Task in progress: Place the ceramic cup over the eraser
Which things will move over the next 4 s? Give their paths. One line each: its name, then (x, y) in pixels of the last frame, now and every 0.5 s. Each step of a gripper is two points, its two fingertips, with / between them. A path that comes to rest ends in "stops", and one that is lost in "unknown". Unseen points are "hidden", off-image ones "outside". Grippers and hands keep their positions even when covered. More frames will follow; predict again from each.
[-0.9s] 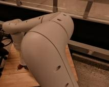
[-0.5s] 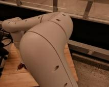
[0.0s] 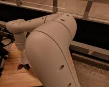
white ceramic cup: (24, 60) (24, 61) (24, 61) (24, 62) (24, 63) (24, 64) (24, 64) (24, 65) (24, 66)
robot's right gripper: (25, 57)/(27, 56) (24, 57)/(25, 56) (25, 58)/(27, 57) (25, 60)/(27, 59) (25, 61)/(26, 60) (25, 62)/(26, 61) (25, 62)/(26, 62) (25, 63)/(25, 62) (24, 64)/(26, 62)

